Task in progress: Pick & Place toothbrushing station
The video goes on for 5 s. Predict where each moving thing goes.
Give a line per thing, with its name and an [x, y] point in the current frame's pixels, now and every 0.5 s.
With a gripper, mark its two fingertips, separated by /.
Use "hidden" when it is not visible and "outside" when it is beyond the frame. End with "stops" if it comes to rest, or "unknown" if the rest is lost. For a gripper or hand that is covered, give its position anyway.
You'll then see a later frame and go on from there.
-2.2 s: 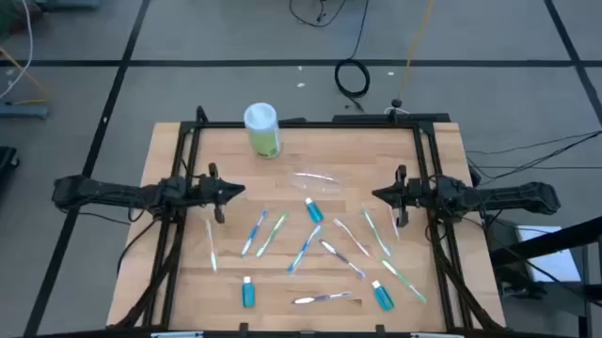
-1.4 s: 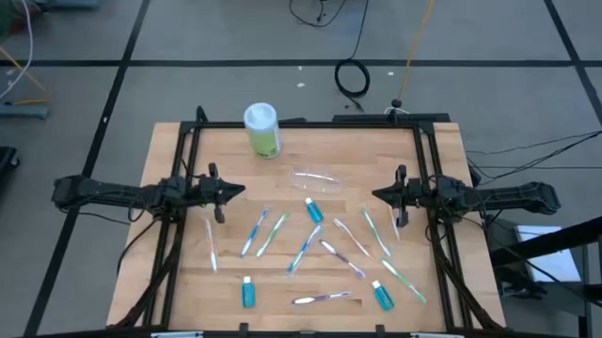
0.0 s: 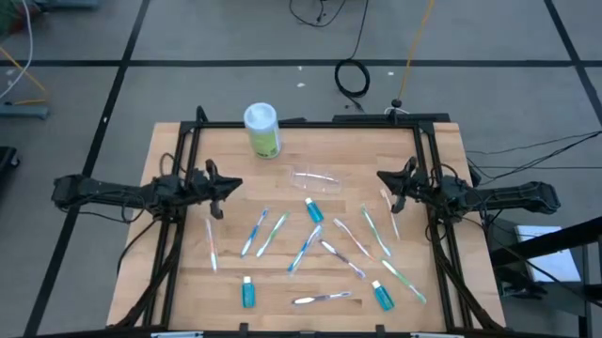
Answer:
blue and white toothbrush: [254, 233] [254, 233] [254, 233] [254, 233] [251, 229] [265, 204] [283, 180] [292, 170] [300, 161] [305, 161] [307, 162]
robot's left gripper: [243, 182]/[243, 183] [247, 186]/[248, 190] [249, 196]/[254, 202] [261, 211]/[266, 216] [263, 214]/[267, 218] [271, 202]/[271, 202] [278, 149]/[278, 150] [307, 139]/[307, 139] [308, 146]/[309, 147] [294, 156]/[300, 162] [266, 170]/[271, 179]
robot's right gripper: [376, 176]/[376, 176] [374, 179]/[374, 178] [372, 176]/[374, 171] [371, 176]/[375, 168] [371, 177]/[375, 168] [371, 177]/[375, 169] [371, 177]/[375, 169] [371, 177]/[375, 168] [370, 177]/[375, 169] [369, 180]/[374, 172] [369, 188]/[370, 179]

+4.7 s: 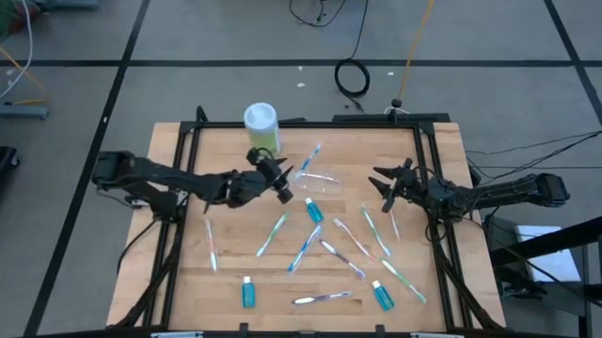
small teal mouthwash bottle: [314, 211] [314, 211] [314, 211] hidden hidden hidden [316, 216] [317, 228] [312, 232] [312, 232] hidden
robot's left gripper: [286, 159]/[292, 167] [252, 171]/[256, 180] [242, 162]/[246, 171] stops
robot's right gripper: [369, 180]/[374, 172] [372, 194]/[372, 183] [338, 213]/[338, 201] [289, 220]/[291, 208] [291, 223]/[293, 213] [307, 210]/[313, 198] [313, 221]/[319, 211] [318, 235]/[322, 224] [302, 232]/[304, 221] [289, 235]/[286, 222] [300, 241]/[298, 229]

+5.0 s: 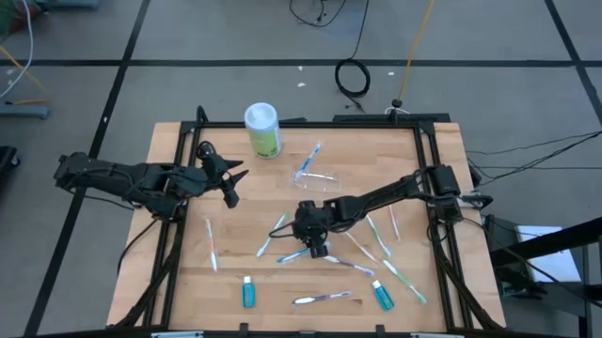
robot's right gripper: [300, 241]/[298, 229] [306, 239]/[304, 229] [313, 249]/[308, 237] [316, 251]/[309, 242] [317, 243]/[311, 235] [312, 245]/[306, 236] [305, 232]/[303, 222] [305, 231]/[303, 221] [312, 234]/[311, 224] [309, 233]/[308, 226] [306, 230]/[305, 223]

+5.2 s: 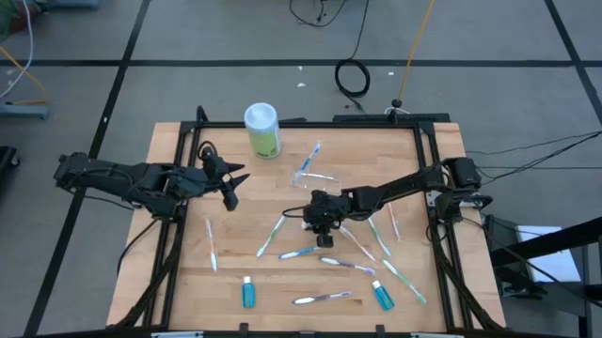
small teal mouthwash bottle: [315, 227] [315, 209] [315, 179] [317, 170] [318, 172] stops
robot's left gripper: [245, 166]/[250, 174] [245, 166]/[250, 174] [245, 166]/[250, 174] [245, 166]/[250, 174] [245, 165]/[250, 174] [245, 165]/[250, 174] [245, 165]/[250, 174] [251, 170]/[255, 178] [261, 188]/[265, 196] [264, 190]/[269, 196] [263, 183]/[269, 190]
robot's right gripper: [306, 229]/[305, 223] [304, 227]/[304, 221] [303, 177]/[305, 171] [308, 160]/[311, 155] [308, 165]/[311, 160] [307, 167]/[312, 158] [312, 168]/[316, 159] [342, 215]/[344, 206] [372, 234]/[375, 226] [390, 203]/[397, 197] [389, 203]/[396, 197]

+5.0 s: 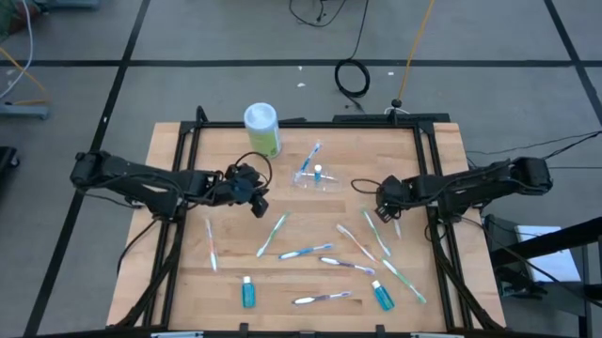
orange and white toothbrush: [391, 214] [386, 205] [351, 177] [330, 166] [333, 160] [333, 163] stops
robot's left gripper: [263, 183]/[269, 190] [262, 179]/[268, 185] [263, 178]/[269, 185] [265, 178]/[270, 184] [264, 178]/[270, 185] [264, 178]/[270, 185] [266, 188]/[271, 195] [235, 201]/[242, 205] [211, 220]/[219, 223] [198, 232]/[207, 233] [200, 229]/[209, 230]
robot's right gripper: [389, 203]/[396, 197] [384, 201]/[384, 200] [337, 164]/[337, 164] [324, 156]/[324, 156] [333, 151]/[333, 151] [331, 159]/[335, 155] [331, 164]/[337, 158] [337, 176]/[342, 169] stops

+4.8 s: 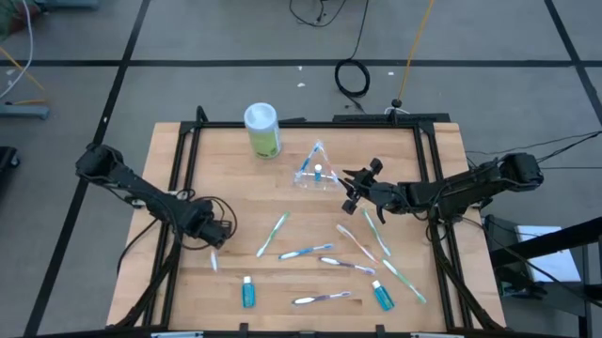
orange and white toothbrush: [212, 245] [212, 245] [223, 235] [254, 204] [281, 177] [295, 157] [297, 155] [297, 158] stops
robot's left gripper: [200, 230]/[208, 231] [209, 229]/[214, 230] [227, 223]/[227, 223] [260, 192]/[260, 192] [290, 169]/[290, 170] [303, 144]/[304, 144] [302, 151]/[302, 151] [297, 151]/[301, 153] [289, 152]/[296, 159] [286, 199]/[289, 207] [267, 231]/[271, 238]

